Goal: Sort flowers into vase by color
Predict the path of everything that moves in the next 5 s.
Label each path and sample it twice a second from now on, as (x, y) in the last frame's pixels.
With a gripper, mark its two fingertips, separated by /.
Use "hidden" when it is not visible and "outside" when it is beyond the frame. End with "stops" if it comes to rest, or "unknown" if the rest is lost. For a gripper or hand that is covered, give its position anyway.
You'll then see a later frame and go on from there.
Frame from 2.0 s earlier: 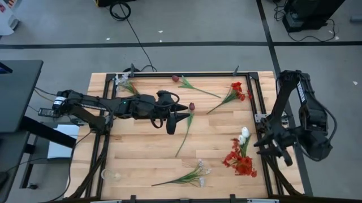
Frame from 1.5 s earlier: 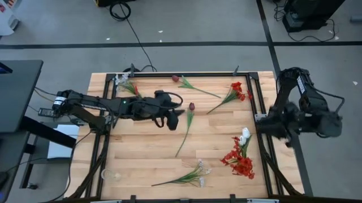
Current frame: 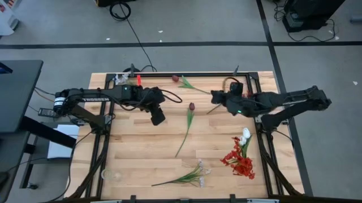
red flower sprig: (232, 95) (232, 95) (232, 95) (233, 96) (231, 92) (223, 71) (206, 67) (218, 79) (230, 92) (243, 105) (257, 124)
robot's left gripper: (159, 106)/(162, 111) (161, 104)/(164, 110) (158, 98)/(162, 104) (156, 96)/(160, 101) (156, 95)/(159, 101) (170, 87)/(172, 93) (155, 94)/(155, 101) stops
robot's right gripper: (212, 91)/(216, 92) (225, 97)/(230, 99) (224, 100)/(228, 102) (225, 103)/(230, 105) (227, 100)/(228, 101) (219, 81)/(219, 81) (202, 82)/(202, 81) (204, 92)/(204, 91) (224, 103)/(224, 103) (249, 117)/(249, 117) (257, 139)/(256, 139)

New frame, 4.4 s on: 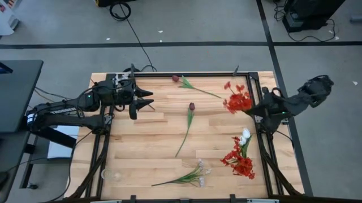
red flower sprig: (240, 101) (254, 120) (268, 139) (269, 150) (262, 153) (259, 155) (255, 152) (252, 149) stops
robot's right gripper: (246, 113)/(246, 113) (253, 135)/(253, 135) (260, 152)/(260, 152) (256, 158)/(256, 158) (254, 162)/(253, 160) (259, 166)/(252, 161) (258, 160)/(251, 154) (258, 151)/(252, 144) (247, 126)/(247, 123) (245, 102)/(246, 100) (252, 93)/(252, 90)

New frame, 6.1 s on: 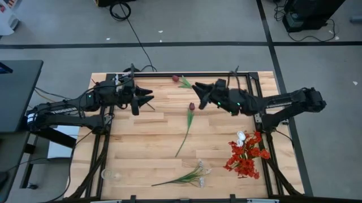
full white flower bunch: (130, 87) (130, 87) (130, 87) (130, 88) (132, 90) (137, 84) (162, 77) (176, 81) (180, 89) (179, 84) (184, 83)
robot's left gripper: (152, 91)/(154, 96) (139, 90)/(144, 90) (135, 97)/(140, 94) (135, 96)/(139, 93) (135, 98)/(137, 97) (144, 92)/(144, 92) (169, 82)/(169, 82) (180, 98)/(180, 98) (180, 105)/(180, 106) (180, 105)/(180, 110) (179, 106)/(179, 106)
robot's right gripper: (192, 85)/(195, 83) (193, 83)/(196, 82) (195, 89)/(197, 89) (196, 86)/(200, 84) (198, 81)/(201, 80) (194, 81)/(195, 79) (188, 85)/(188, 81) (179, 99)/(178, 94) (176, 98)/(176, 98) (175, 95)/(175, 95) (178, 94)/(179, 90)

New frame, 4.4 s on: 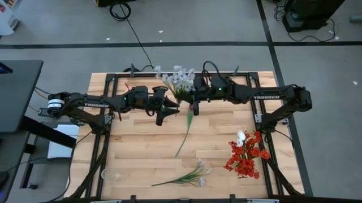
full white flower bunch: (178, 85) (183, 83) (169, 75) (153, 71) (148, 81) (145, 95) (144, 98) (144, 93) (143, 89) (143, 107) (107, 132)
robot's left gripper: (180, 106)/(180, 111) (180, 107)/(180, 108) (166, 98)/(166, 99) (157, 91)/(157, 91) (148, 114)/(148, 115) (146, 117)/(146, 117) (147, 115)/(147, 115) (150, 110)/(150, 110) (152, 108)/(152, 109) (154, 120)/(154, 120) (119, 147)/(119, 148)
robot's right gripper: (175, 95)/(175, 95) (175, 96)/(176, 94) (198, 90)/(201, 84) (215, 98)/(215, 95) (212, 99)/(212, 96) (216, 99)/(216, 95) (223, 97)/(223, 94) stops

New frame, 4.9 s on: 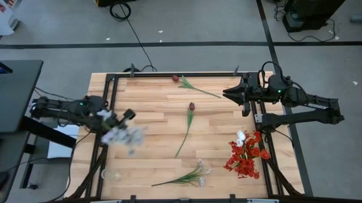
full white flower bunch: (120, 134) (71, 130) (84, 139) (85, 149) (85, 159) (96, 171) (100, 172) (103, 175) (104, 178) (104, 181) (104, 182)
robot's left gripper: (131, 143)/(130, 143) (95, 148)/(94, 149) (99, 160)/(99, 160) (96, 166)/(96, 166) (98, 172)/(98, 172) (102, 172)/(95, 175) (96, 170)/(86, 173) (110, 141)/(103, 147) (125, 116)/(122, 124) (158, 122)/(158, 128) (176, 136)/(176, 142)

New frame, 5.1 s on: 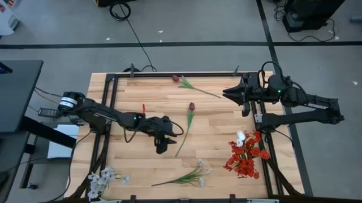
sparse white flower sprig: (188, 177) (188, 177) (188, 177) (188, 177) (188, 178) (188, 180) (189, 182) (193, 183) (189, 164) (181, 131) (152, 131)
robot's left gripper: (177, 137)/(177, 143) (176, 150)/(176, 156) (179, 169)/(178, 175) (180, 172)/(179, 178) (178, 176)/(177, 179) (177, 176)/(177, 177) (176, 179)/(176, 179) (180, 184)/(180, 184) (181, 152)/(181, 152) (170, 130)/(170, 130) (150, 127)/(150, 127)

